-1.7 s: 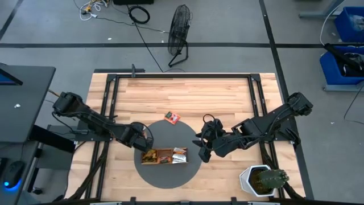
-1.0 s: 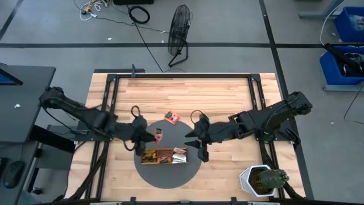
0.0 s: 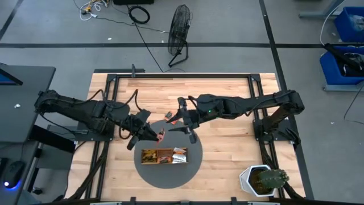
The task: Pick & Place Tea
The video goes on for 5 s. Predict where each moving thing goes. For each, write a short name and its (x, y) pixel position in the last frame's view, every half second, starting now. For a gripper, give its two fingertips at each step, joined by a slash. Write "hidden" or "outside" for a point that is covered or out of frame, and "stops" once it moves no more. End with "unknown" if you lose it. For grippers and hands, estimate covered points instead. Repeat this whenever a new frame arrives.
orange tea packet: (161, 136) (162, 133) (164, 133) (166, 134) (168, 133) (169, 130) (174, 127) (175, 123) (174, 119) (173, 116) (172, 114)
robot's left gripper: (159, 139)/(158, 140) (160, 136)/(160, 136) (164, 135)/(164, 135) (166, 136)/(166, 136) (168, 132)/(167, 133) (169, 129)/(168, 132) (167, 129)/(166, 133) (167, 118)/(167, 124) (172, 115)/(172, 122) (171, 112)/(172, 118) (171, 115)/(171, 115)
robot's right gripper: (168, 130)/(166, 122) (169, 132)/(165, 123) (169, 133)/(165, 124) (168, 131)/(168, 130) (169, 131)/(169, 131) (170, 127)/(170, 127) (176, 125)/(176, 125) (182, 116)/(182, 116) (177, 115)/(177, 115) stops

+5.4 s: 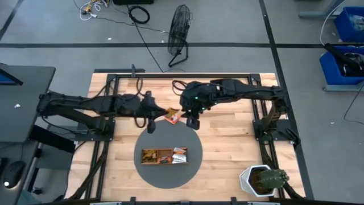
orange tea packet: (172, 113) (167, 110) (163, 107) (158, 104) (160, 111) (162, 117) (162, 118) (162, 120) (162, 122) (160, 131) (161, 141)
robot's left gripper: (168, 113)/(169, 113) (158, 109)/(158, 109) (156, 105)/(156, 105) (156, 105)/(156, 105) (152, 100)/(153, 103) (157, 109)/(157, 116) (157, 116)/(156, 122) (157, 112)/(157, 119) (157, 118)/(156, 121) (154, 129)/(154, 129) (160, 149)/(160, 149)
robot's right gripper: (181, 116)/(182, 111) (167, 116)/(168, 109) (161, 114)/(162, 108) (161, 113)/(161, 112) (170, 115)/(170, 115) (168, 121)/(168, 121) (167, 124)/(167, 124) (167, 127)/(167, 127) (167, 127)/(167, 127) (172, 133)/(172, 129) (175, 138)/(175, 135)

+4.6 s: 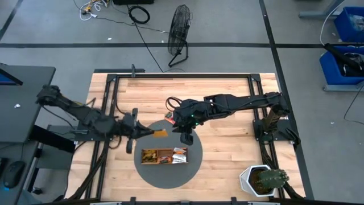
orange tea packet: (160, 133) (161, 143) (163, 153) (162, 157) stops
robot's left gripper: (154, 132)/(154, 132) (162, 151)/(162, 151) (165, 154)/(165, 154) (161, 155)/(161, 155) (161, 155)/(161, 156) (162, 154)/(162, 158) (163, 152)/(162, 158) (159, 144)/(158, 149) (158, 140)/(158, 145) stops
robot's right gripper: (173, 132)/(173, 127) (177, 140)/(177, 137) (181, 141)/(181, 139) (181, 142)/(181, 140) (180, 135)/(180, 133) (179, 132)/(180, 128) (174, 127)/(177, 120) (173, 125)/(175, 117) (173, 124)/(173, 116) (174, 124)/(174, 118) (175, 120)/(175, 120)

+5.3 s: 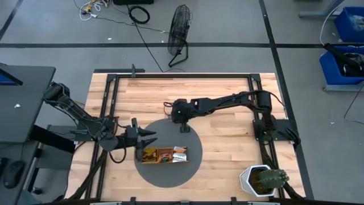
orange tea packet: hidden hidden hidden (163, 140) (162, 139) (162, 138) (161, 137) (161, 136) (160, 135) (161, 137) (166, 147)
robot's left gripper: (157, 133)/(158, 139) (153, 123)/(155, 129) (149, 118)/(150, 123) (149, 127)/(148, 133) (156, 132)/(155, 138) (160, 133)/(159, 139) (155, 135)/(154, 141) (156, 133)/(155, 139) (156, 135)/(156, 136) (155, 137)/(155, 137) (161, 148)/(161, 148)
robot's right gripper: (177, 119)/(177, 118) (170, 125)/(170, 125) (169, 135)/(169, 135) (168, 141)/(168, 141) (168, 142)/(168, 142) (167, 140)/(167, 140) (166, 138)/(166, 138) (166, 138)/(166, 138) (164, 136)/(164, 136) (173, 135)/(171, 131) (185, 135)/(184, 129)

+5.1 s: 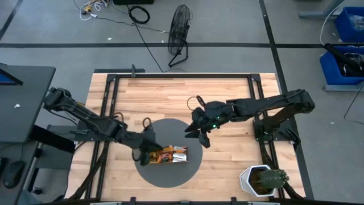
robot's left gripper: (163, 149)/(163, 149) (166, 153)/(166, 153) (162, 151)/(162, 151) (163, 153)/(163, 153) (163, 154)/(163, 154) (163, 151)/(162, 158) (163, 127)/(163, 130) (156, 117)/(156, 118) (138, 115)/(138, 115) (133, 120)/(133, 120) (138, 121)/(138, 122)
robot's right gripper: (185, 136)/(185, 131) (187, 145)/(186, 141) (187, 148)/(187, 144) (186, 145)/(186, 141) (186, 144)/(186, 139) (186, 143)/(186, 138) (199, 117)/(199, 116) (208, 108)/(208, 108) (208, 109)/(208, 109) (212, 113)/(213, 113) (209, 111)/(209, 111)

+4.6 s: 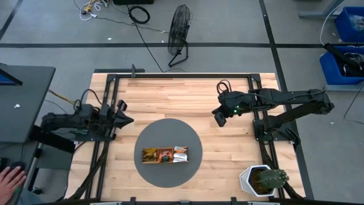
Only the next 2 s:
robot's left gripper: (134, 120)/(134, 121) (138, 120)/(138, 120) (139, 117)/(139, 118) stops
robot's right gripper: (213, 113)/(213, 112) (210, 112)/(210, 112) (217, 113)/(217, 113) (225, 113)/(225, 113) (236, 111)/(236, 111)

